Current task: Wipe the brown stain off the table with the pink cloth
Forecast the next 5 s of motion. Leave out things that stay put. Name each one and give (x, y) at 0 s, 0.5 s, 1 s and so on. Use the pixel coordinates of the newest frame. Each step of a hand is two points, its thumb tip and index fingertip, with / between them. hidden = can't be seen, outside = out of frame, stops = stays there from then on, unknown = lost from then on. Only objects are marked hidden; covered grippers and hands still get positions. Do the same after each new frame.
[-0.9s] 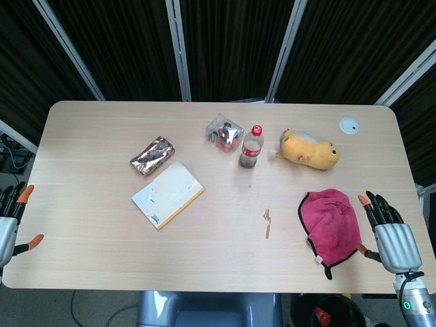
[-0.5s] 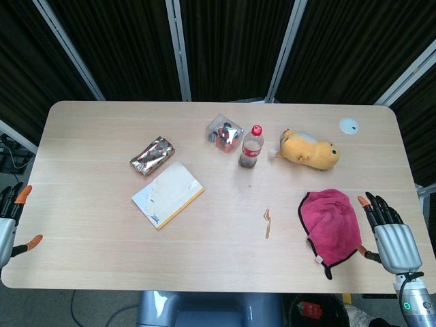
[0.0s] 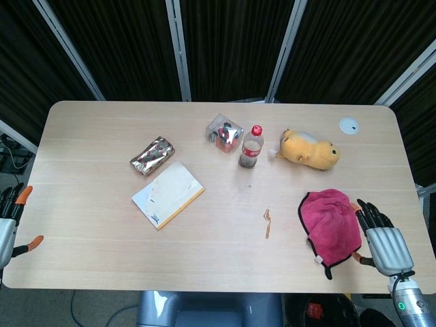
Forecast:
pink cloth: (330, 227) (330, 227) (330, 227) (330, 227) (330, 227) (330, 227) (317, 231) (292, 232) (265, 232) (262, 228) (293, 217)
right hand: (352, 253)/(351, 203) (344, 242)/(339, 195) (341, 239)/(337, 195) (335, 241)/(333, 198) (335, 237)/(334, 199) (335, 232)/(335, 200) (323, 229)/(320, 211) (297, 229)/(293, 213) (270, 228)/(266, 213) (269, 226)/(266, 211) (302, 218)/(300, 201)

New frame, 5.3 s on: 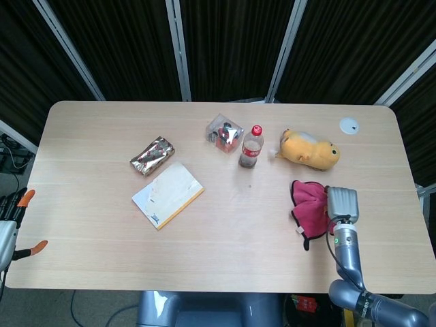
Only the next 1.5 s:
pink cloth: (316, 209) (339, 202) (322, 207) (316, 211)
right hand: (326, 212)/(324, 194) (347, 207)/(349, 189) (332, 216)/(332, 195) (332, 226)/(331, 187)

